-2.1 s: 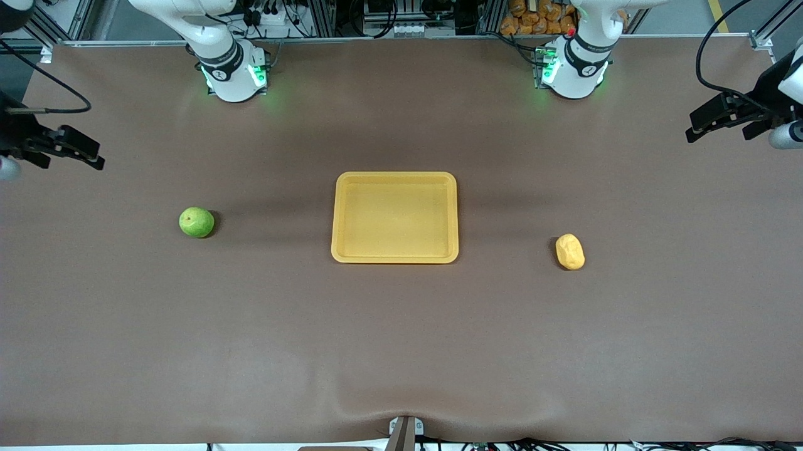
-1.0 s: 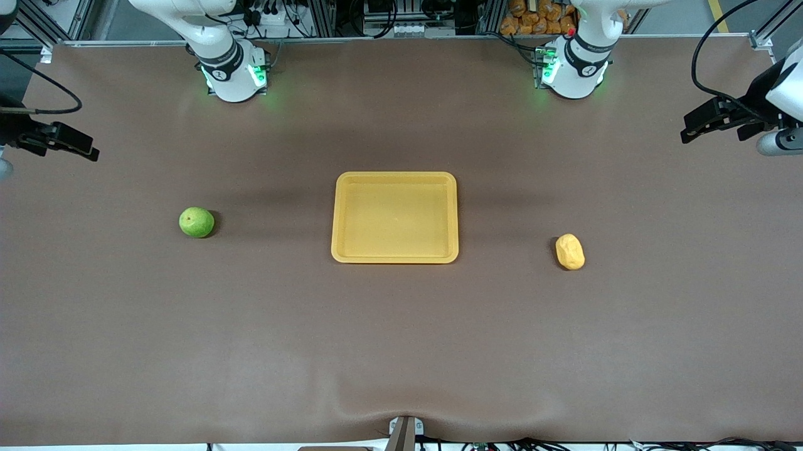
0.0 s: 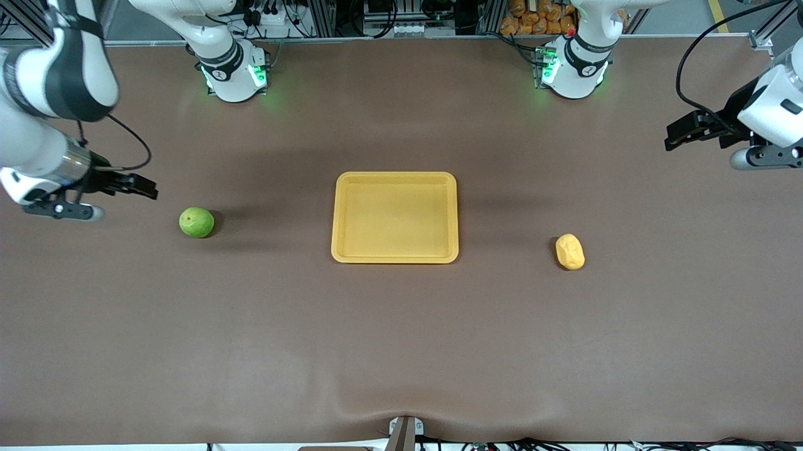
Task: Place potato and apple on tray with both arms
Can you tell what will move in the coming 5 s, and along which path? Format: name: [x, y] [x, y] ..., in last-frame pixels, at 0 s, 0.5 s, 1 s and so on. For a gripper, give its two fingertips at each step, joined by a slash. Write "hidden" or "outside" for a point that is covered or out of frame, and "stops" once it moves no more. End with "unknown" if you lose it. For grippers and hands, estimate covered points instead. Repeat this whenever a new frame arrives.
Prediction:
green apple: [197, 222] [197, 222] [200, 222] [217, 224] [235, 227] [270, 227] [342, 225] [352, 224] stops
yellow potato: [570, 252] [570, 252] [570, 252] [570, 252] [570, 252] [570, 252] [570, 252] [571, 252] [572, 253] [566, 254] [546, 246]
robot's left gripper: [672, 150]/[724, 146] [658, 169]/[708, 166] [644, 195]/[692, 193] [625, 214]/[668, 209] [605, 227]/[644, 221] [590, 237]/[625, 230] [575, 247]/[607, 239] [568, 251]/[598, 243] [568, 253]/[586, 249] [563, 255]/[580, 251] [544, 246]/[562, 241]
robot's right gripper: [115, 192]/[154, 195] [155, 209]/[188, 212] [169, 225]/[199, 228] [177, 222]/[206, 225] [177, 222]/[205, 224] [277, 222]/[304, 230] [338, 215]/[363, 228] [341, 212]/[368, 227] [311, 218]/[340, 236] [164, 211]/[198, 224] [72, 163]/[115, 167]

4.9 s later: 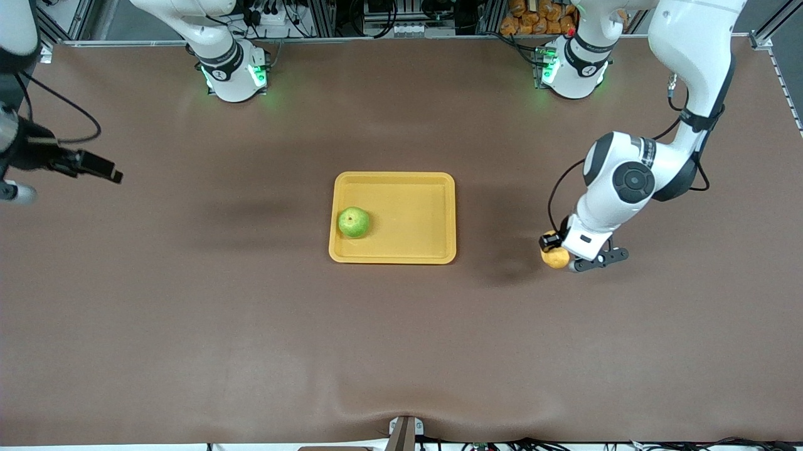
yellow potato: [555, 251] [510, 228] [452, 210] hidden hidden [437, 205] stops
robot's left gripper: [550, 251]/[568, 247] [506, 228]/[524, 222] [448, 211]/[465, 203] [432, 205]/[448, 197] [430, 207]/[445, 200] [427, 216]/[456, 202] [486, 227]/[524, 209] [578, 227]/[624, 211] [646, 213]/[700, 202] [701, 166]/[759, 162] [691, 131]/[748, 127]
robot's right gripper: [80, 174]/[120, 179] [39, 142]/[87, 146] [41, 143]/[89, 147] [40, 146]/[88, 149] [39, 147]/[87, 150] [46, 148]/[96, 149] stops

